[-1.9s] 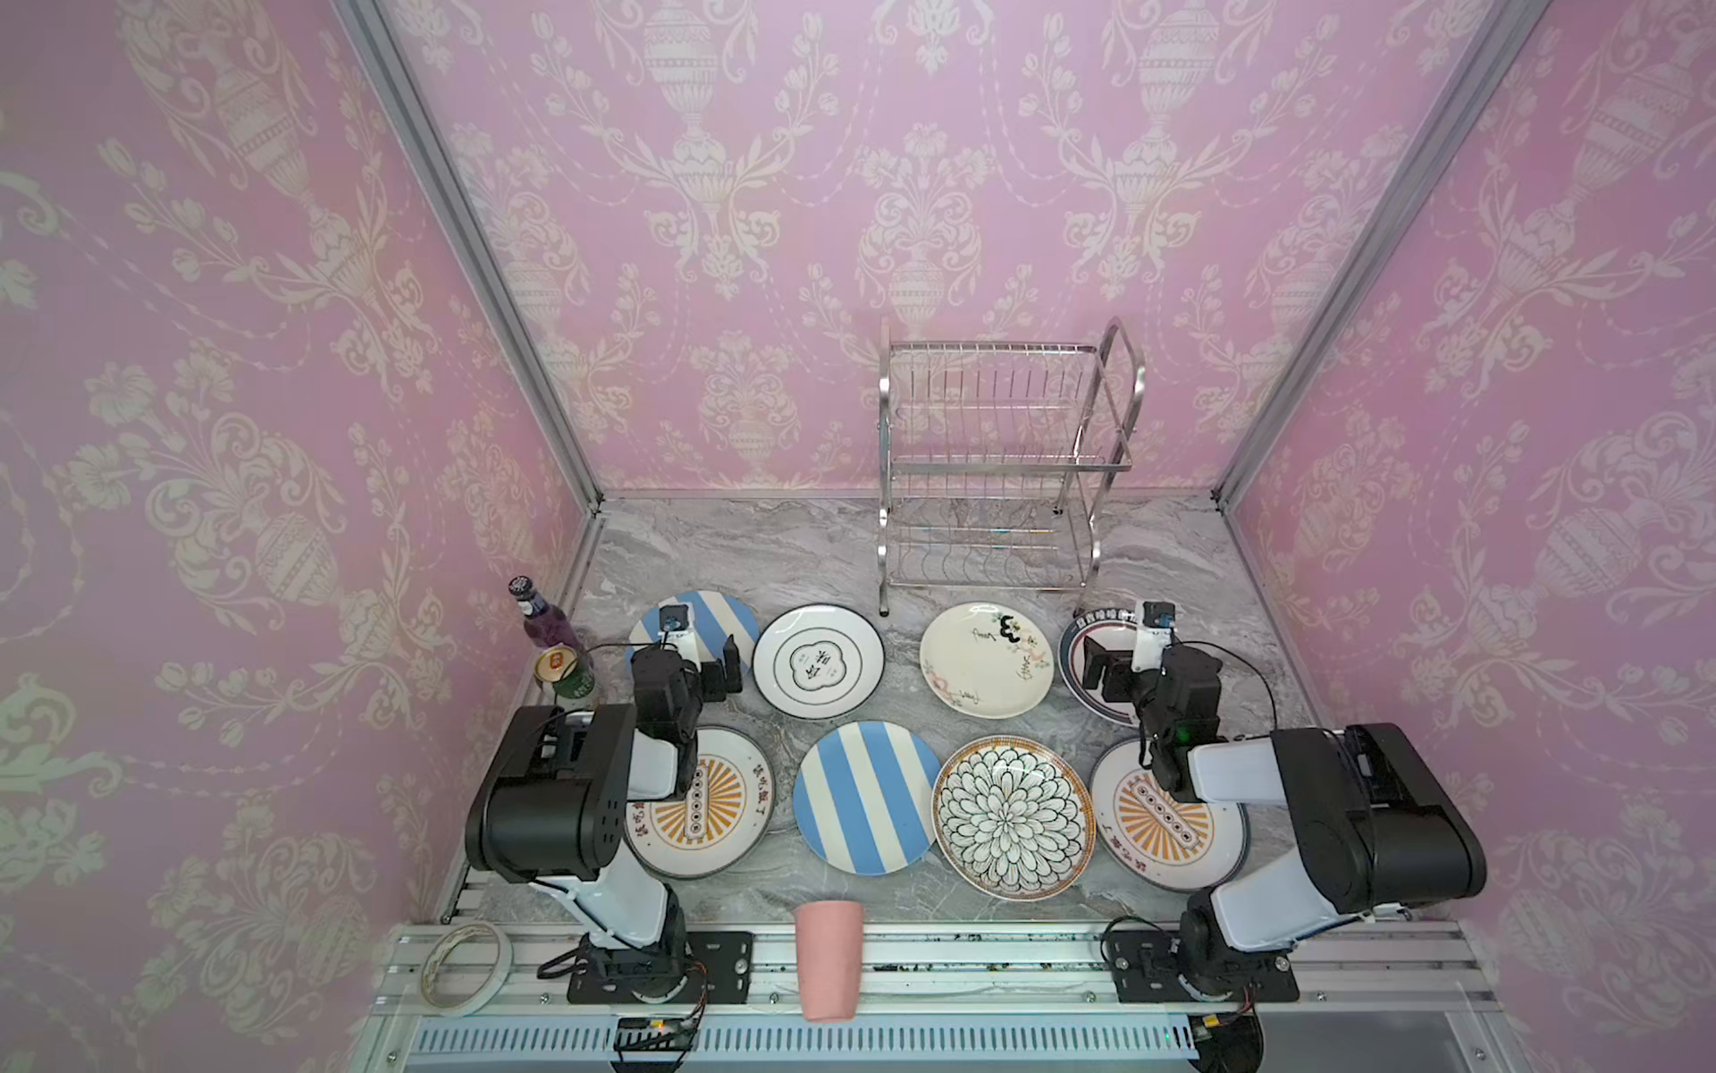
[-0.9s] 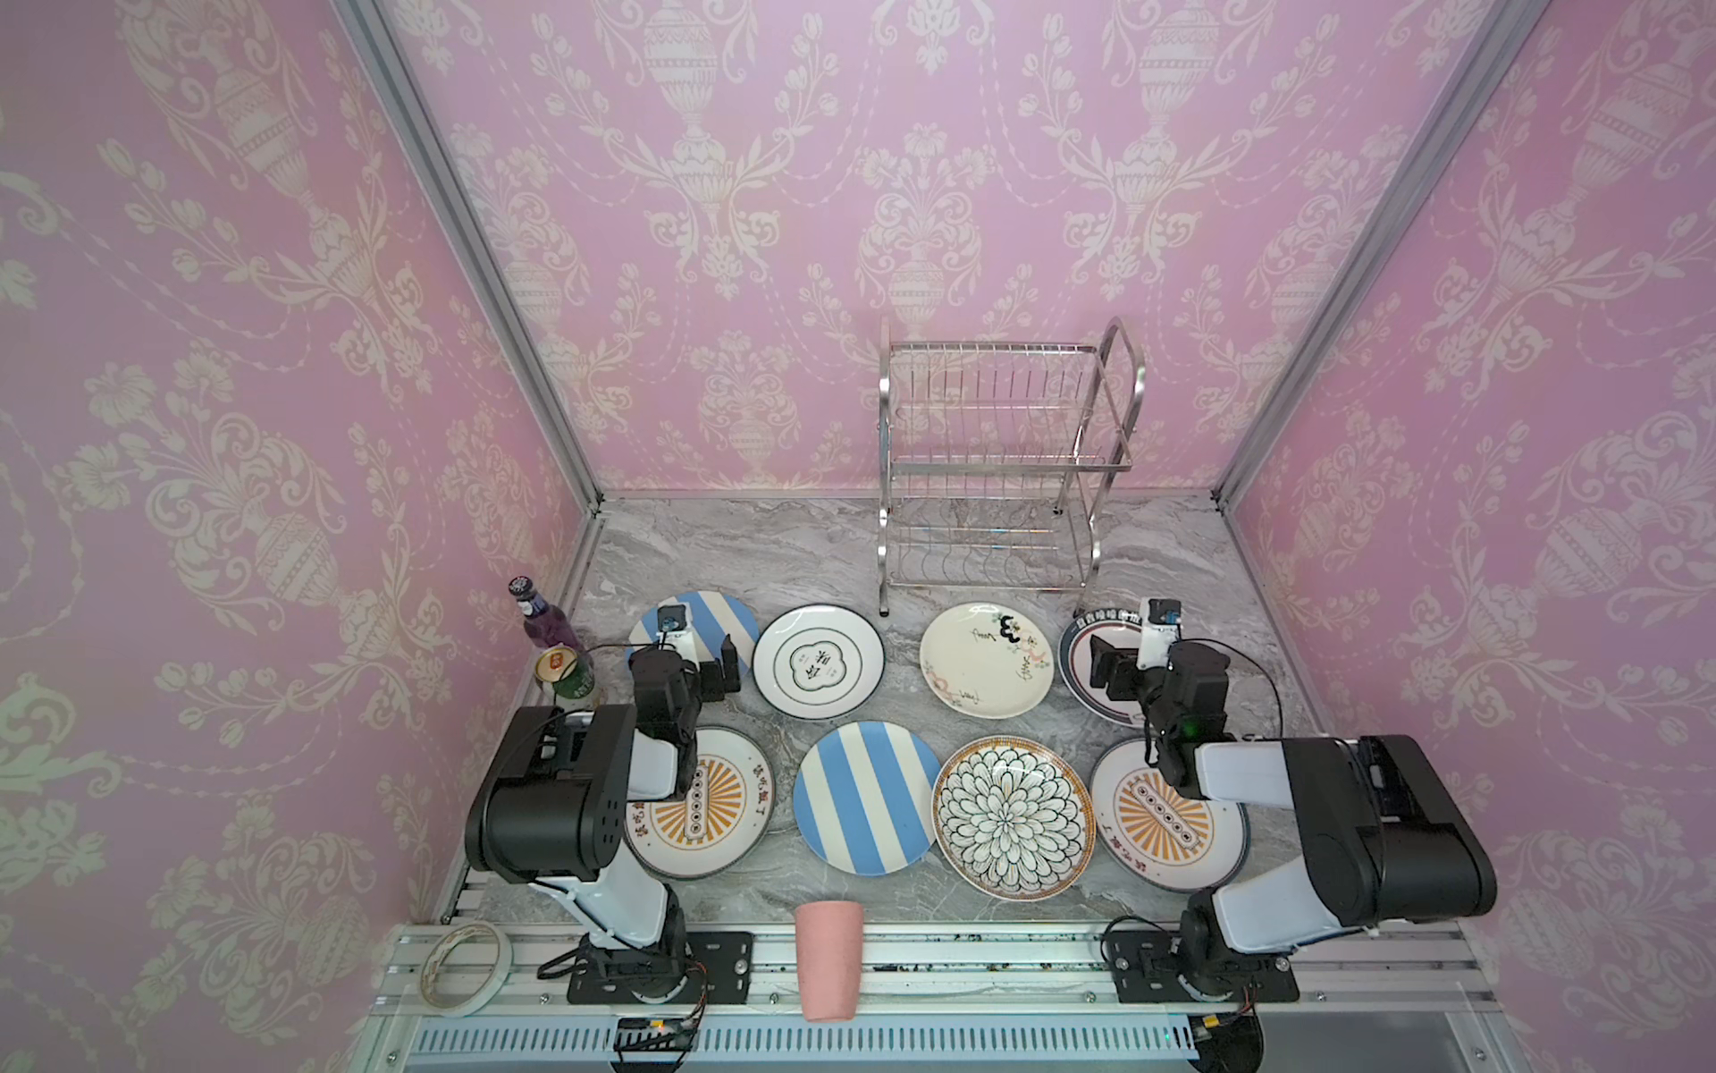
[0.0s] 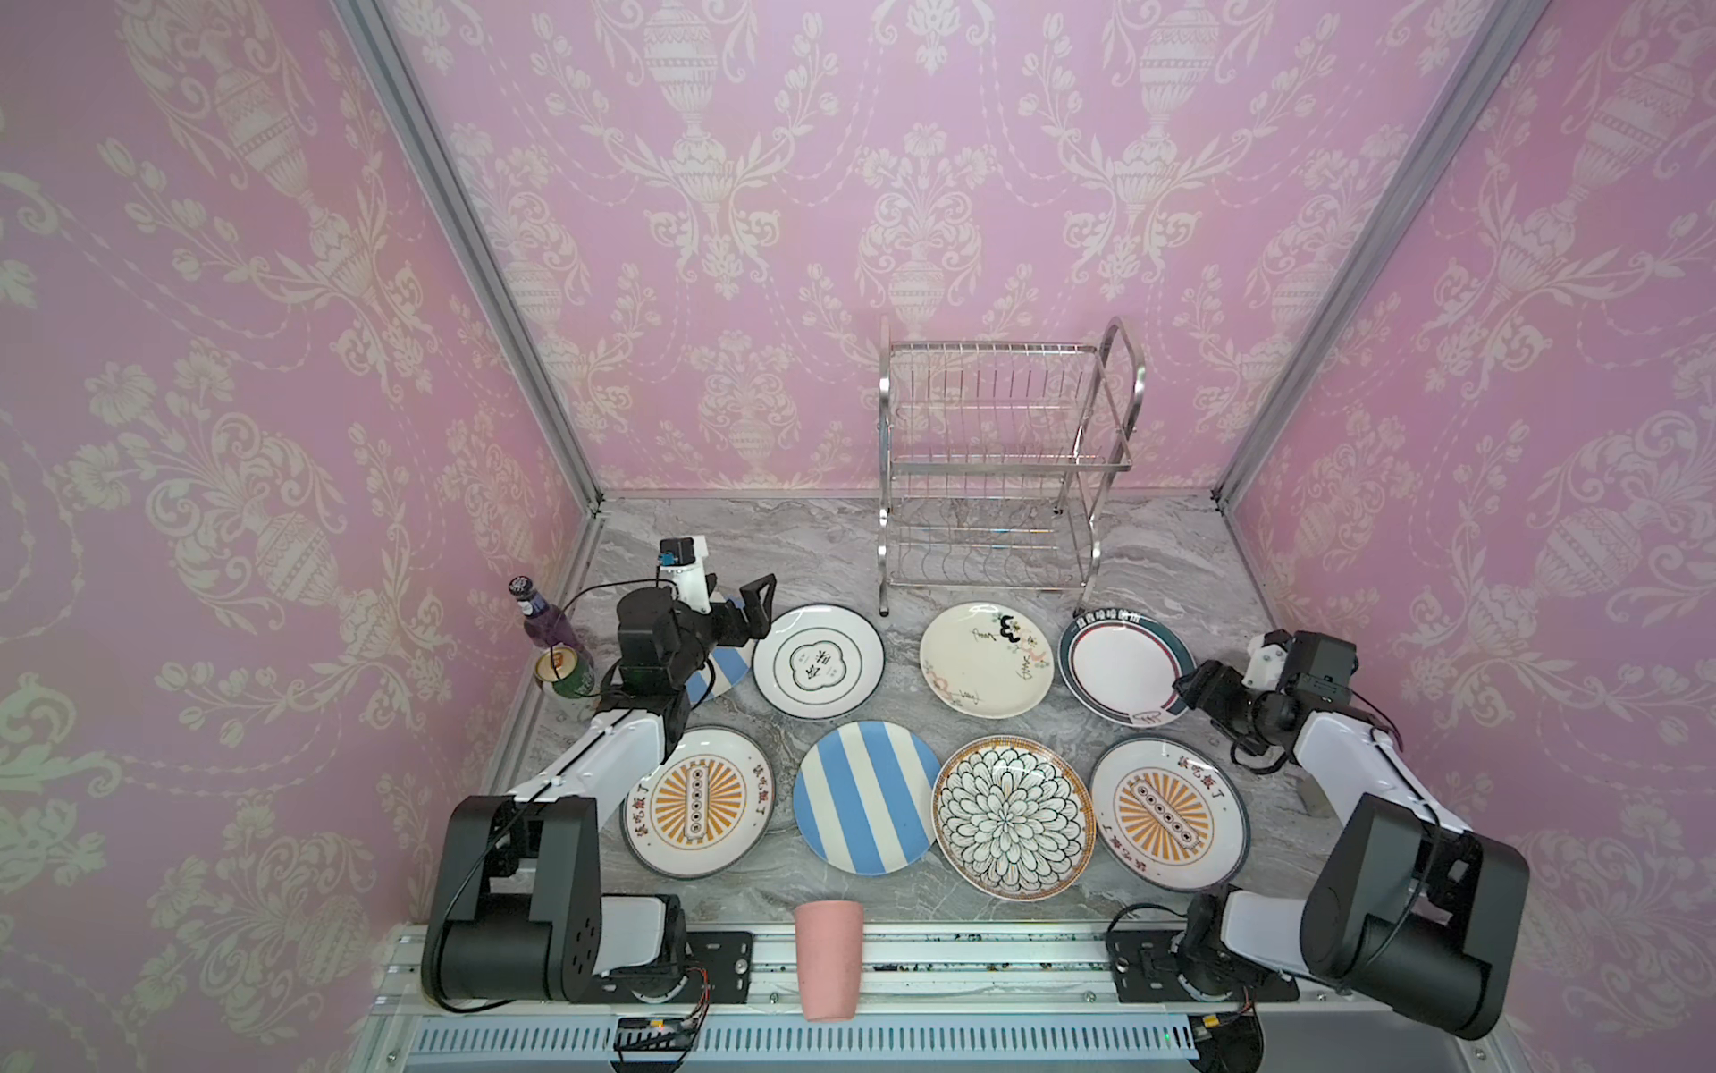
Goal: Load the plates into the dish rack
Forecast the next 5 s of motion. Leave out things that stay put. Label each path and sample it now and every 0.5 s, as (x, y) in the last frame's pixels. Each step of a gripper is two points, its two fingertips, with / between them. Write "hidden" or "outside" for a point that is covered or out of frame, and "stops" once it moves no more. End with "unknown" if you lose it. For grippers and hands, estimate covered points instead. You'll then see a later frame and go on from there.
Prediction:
white plate with green and red rim: (1126, 665) (1126, 665) (1126, 665) (1125, 665) (1124, 663) (1141, 663) (1178, 626) (1195, 601) (1189, 593) (1197, 572) (1199, 523)
robot's left gripper: (714, 578)/(771, 578) (733, 580)/(788, 583) (738, 580)/(793, 583) (738, 582)/(793, 586) (742, 586)/(796, 591) (748, 579)/(801, 585) (773, 538)/(822, 549) (818, 497)/(858, 516) (864, 479)/(902, 504) (894, 479)/(928, 508) (903, 509)/(936, 540)
robot's right gripper: (1176, 682)/(1213, 712) (1173, 693)/(1197, 721) (1168, 687)/(1182, 707) (1170, 687)/(1181, 702) (1174, 691)/(1177, 696) (1190, 682)/(1192, 684) (1261, 655)/(1264, 657) (1260, 612)/(1265, 613) (1264, 599)/(1269, 600) (1269, 578)/(1274, 579) (1278, 535)/(1283, 536)

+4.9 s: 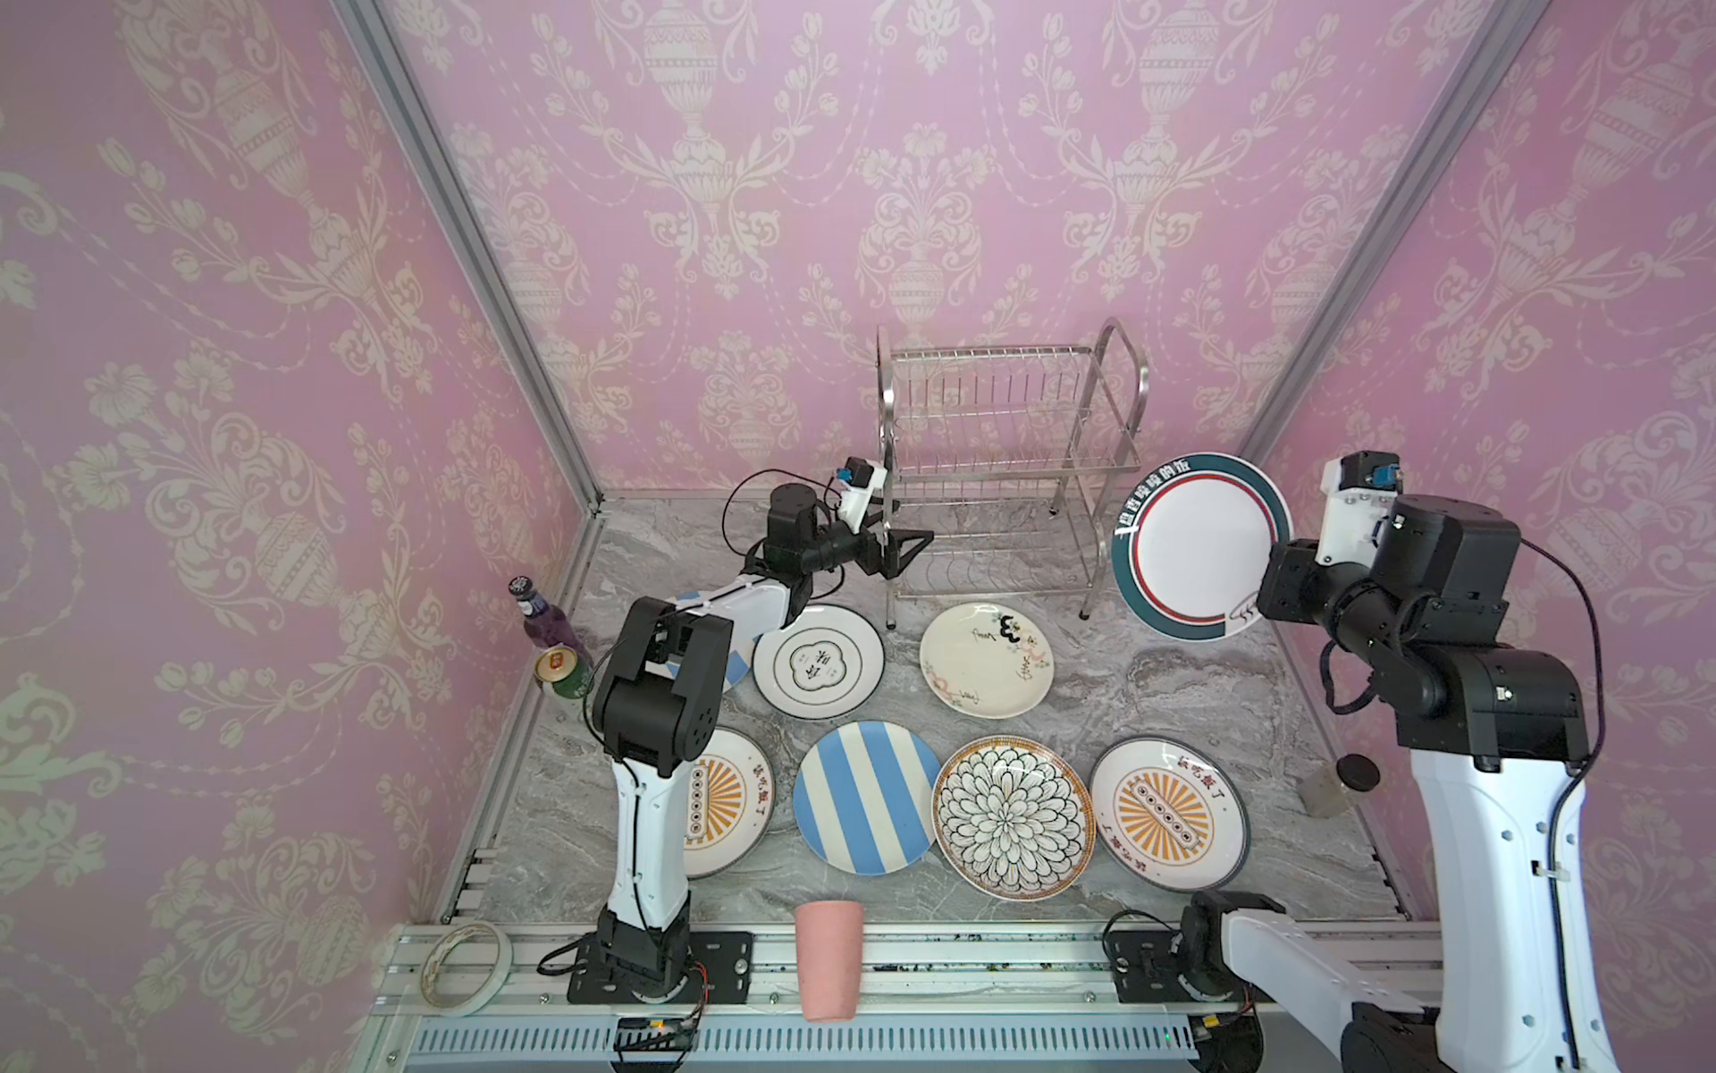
white plate with green and red rim: (1201, 545) (1190, 435) (1134, 370) (1123, 341) (1102, 354) (1099, 362) (1093, 365) (1089, 368) (1086, 370) (1086, 373) (1113, 330)
robot's left gripper: (898, 504)/(931, 534) (901, 515)/(938, 545) (842, 520)/(893, 545) (824, 548)/(878, 575) (832, 552)/(883, 580) stops
robot's right gripper: (1274, 549)/(1280, 550) (1270, 441)/(1276, 441) (1193, 363)/(1198, 362) (1179, 333)/(1185, 333) (1153, 343)/(1158, 342) (1148, 349)/(1153, 347) (1137, 358)/(1142, 357) (1139, 359)/(1143, 358) (1137, 360)/(1142, 359) (1139, 360)/(1143, 359) (1165, 319)/(1170, 318)

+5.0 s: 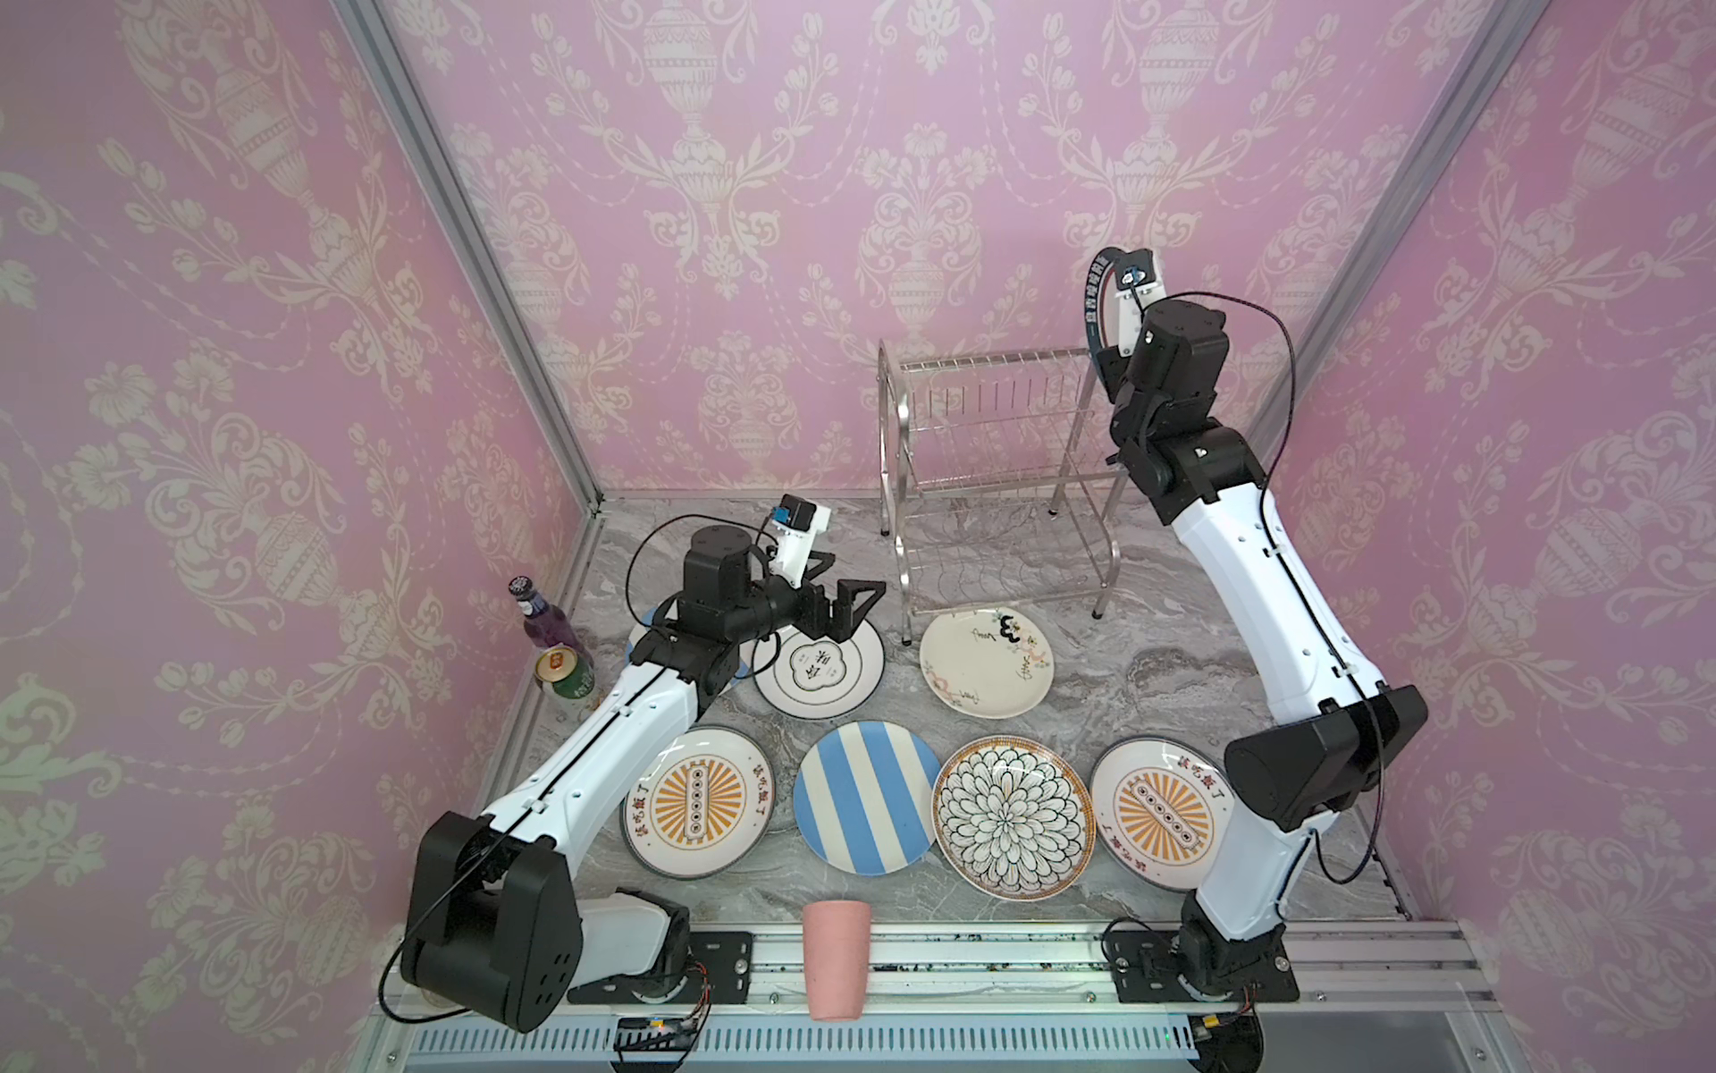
white plate with green and red rim: (1113, 330) (1106, 348) (1103, 355) (1107, 344) (1110, 333) (1094, 348) (1088, 361) (1086, 368) (1110, 381) stops
robot's right gripper: (1165, 319)/(1170, 318) (1150, 342)/(1155, 341) (1148, 349)/(1153, 347) (1149, 351)/(1153, 350) (1159, 324)/(1163, 323) (1145, 336)/(1149, 335) (1133, 357)/(1138, 357) (1133, 357)/(1138, 356) (1130, 350)/(1151, 347) (1134, 323)/(1179, 314) (1150, 390)/(1212, 382)

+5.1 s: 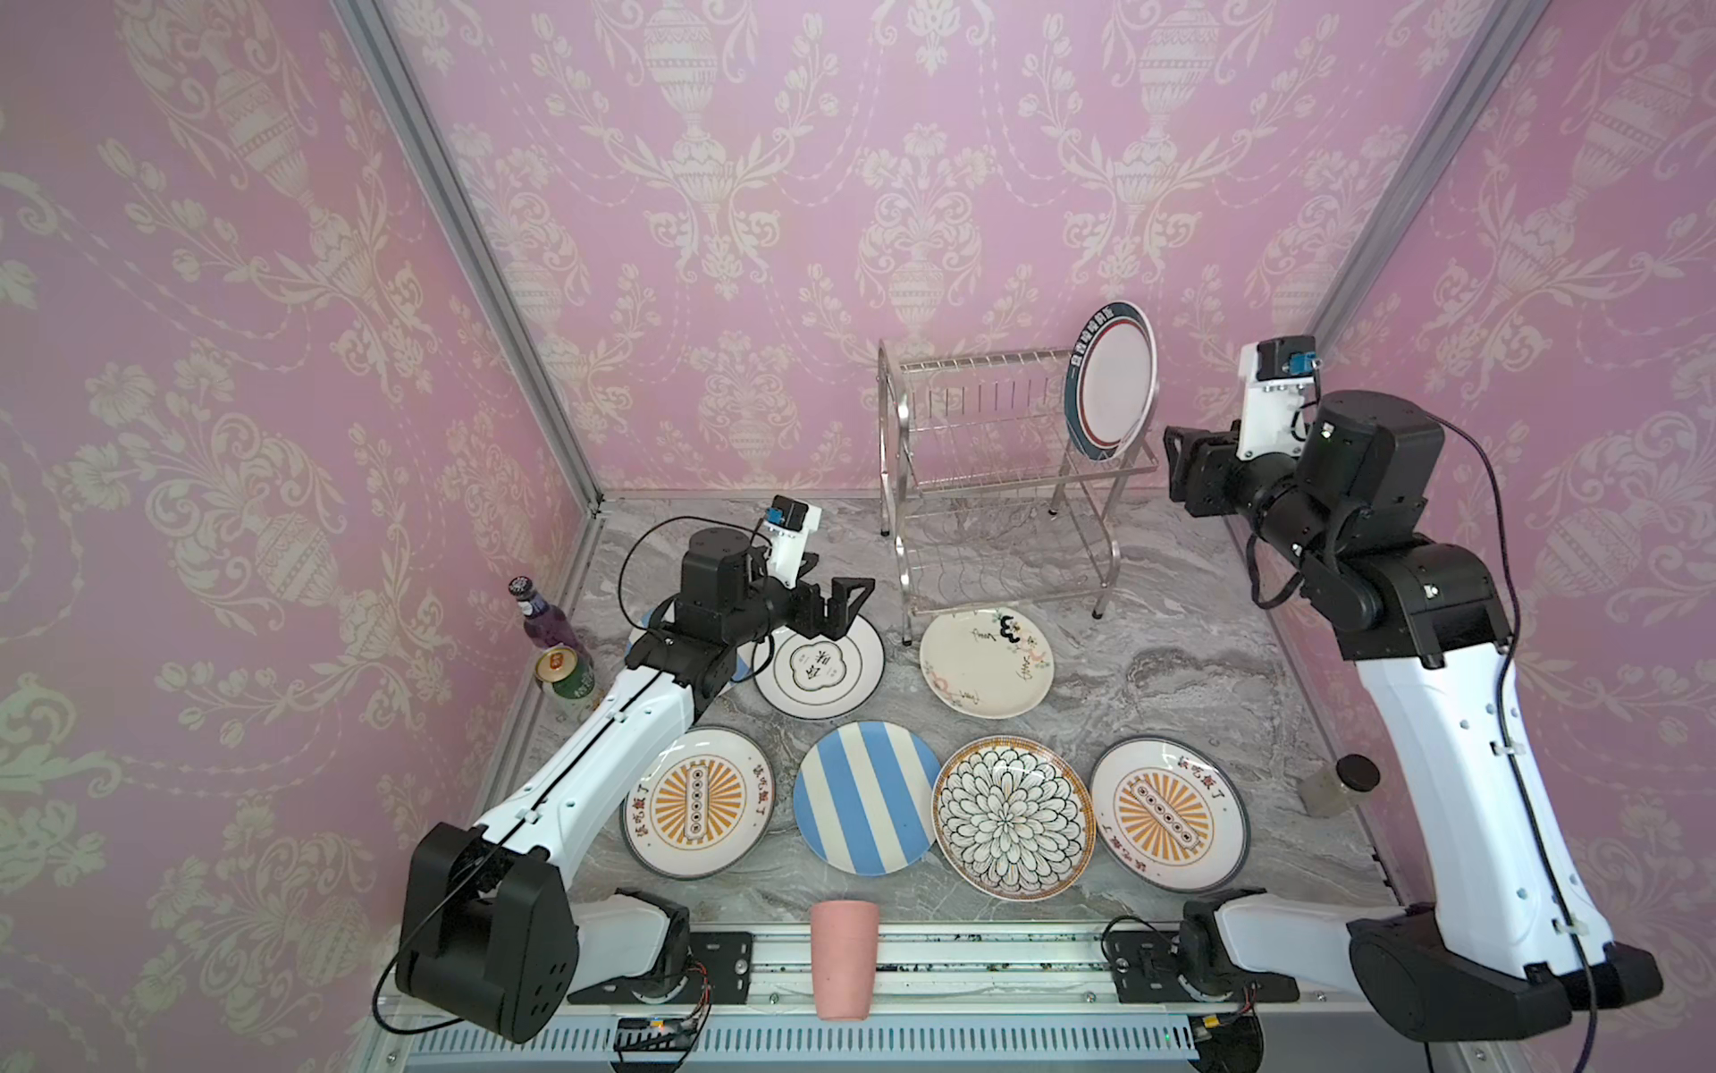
cream floral plate: (987, 660) (987, 660) (987, 660) (987, 660) (987, 660) (987, 660) (981, 658) (975, 656) (977, 657) (1011, 668) (1044, 680)
robot's left gripper: (817, 560)/(872, 584) (813, 566)/(869, 589) (816, 585)/(870, 603) (818, 591)/(872, 609) (820, 596)/(872, 614) (820, 595)/(872, 613) (820, 596)/(872, 613) (819, 597)/(872, 615) (819, 595)/(872, 614) (819, 589)/(872, 608) (831, 569)/(882, 589)
robot's right gripper: (1165, 428)/(1227, 422) (1092, 673)/(1135, 680) (1068, 679)/(1098, 693) (1055, 671)/(1080, 685) (1052, 673)/(1075, 687) (1034, 674)/(1055, 687) (1027, 661)/(1044, 674) (1022, 657)/(1031, 665) (1024, 654)/(1026, 656) (1055, 662)/(1058, 664) (1109, 679)/(1111, 681)

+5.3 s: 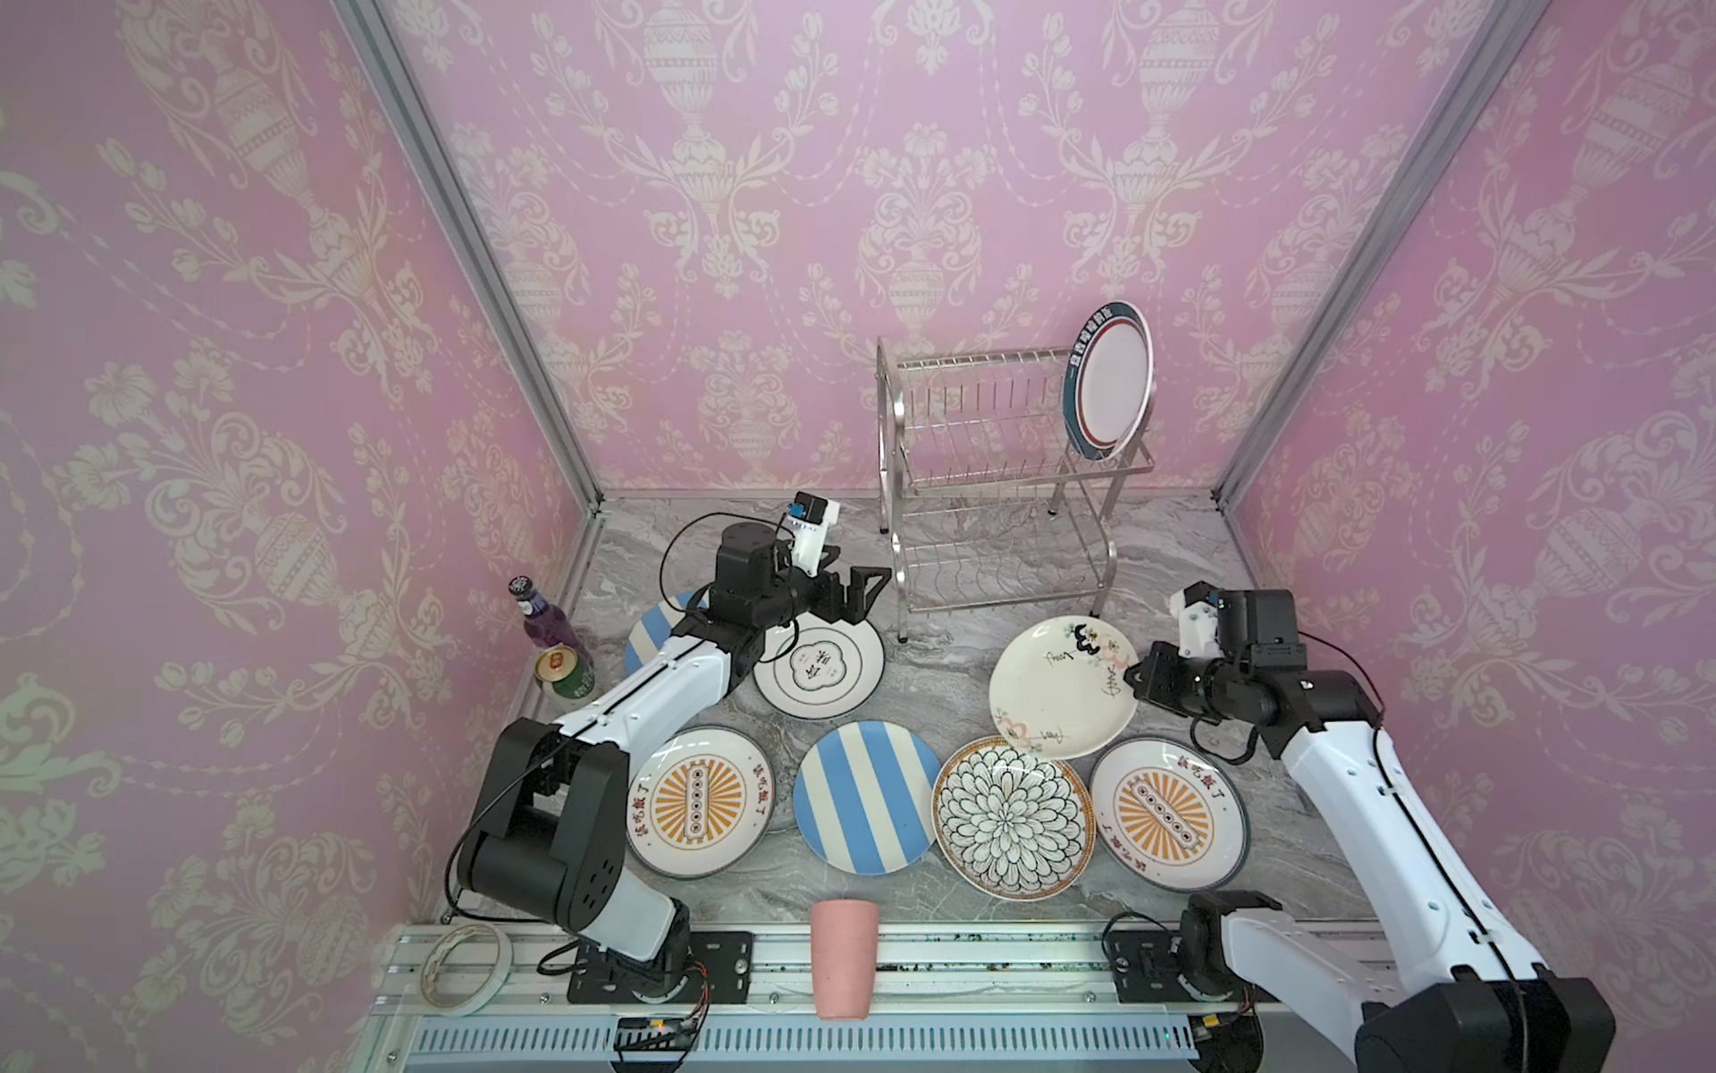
cream floral plate: (1064, 687) (1058, 607) (1048, 483) (1072, 392) (1091, 368) stops
robot's right gripper: (1126, 675)/(1129, 676) (1131, 598)/(1134, 598) (1113, 463)/(1117, 464) (1146, 347)/(1150, 347) (1159, 322)/(1164, 321) (1097, 311)/(1101, 310) (1117, 295)/(1121, 293) (1121, 311)/(1126, 309) (1115, 322)/(1119, 321) (1108, 322)/(1112, 320) (1098, 295)/(1102, 293)

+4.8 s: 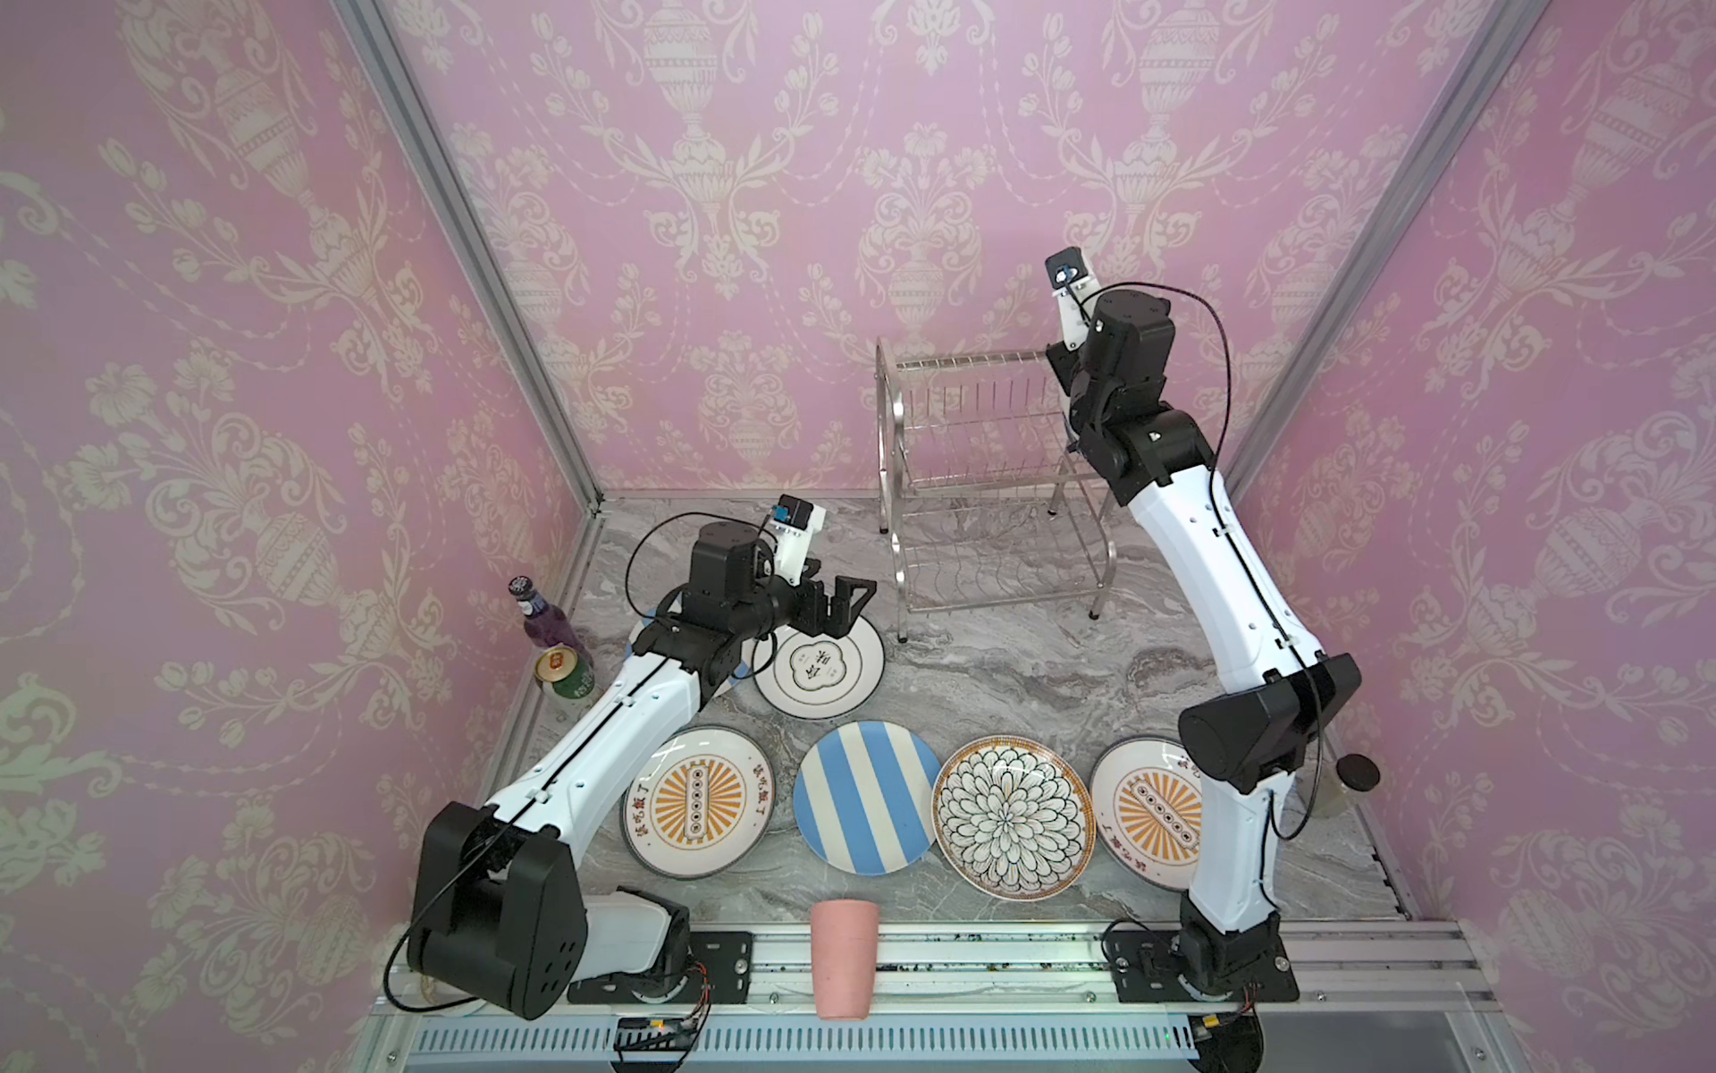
robot's left gripper: (819, 566)/(874, 587) (819, 566)/(874, 587) (819, 566)/(873, 587) (818, 565)/(873, 587) (818, 565)/(873, 587) (817, 565)/(872, 587) (817, 564)/(872, 587) (817, 564)/(872, 587) (813, 563)/(869, 585) (789, 557)/(850, 572) (758, 569)/(820, 574)
robot's right gripper: (1104, 308)/(1108, 307) (1097, 294)/(1101, 292) (1115, 303)/(1119, 301) (1108, 312)/(1112, 310) (1101, 297)/(1105, 296) (1103, 308)/(1107, 307) (1099, 318)/(1102, 316) (1097, 313)/(1119, 306) (1091, 308)/(1136, 294) (1101, 376)/(1170, 363) (1028, 599)/(1071, 596)

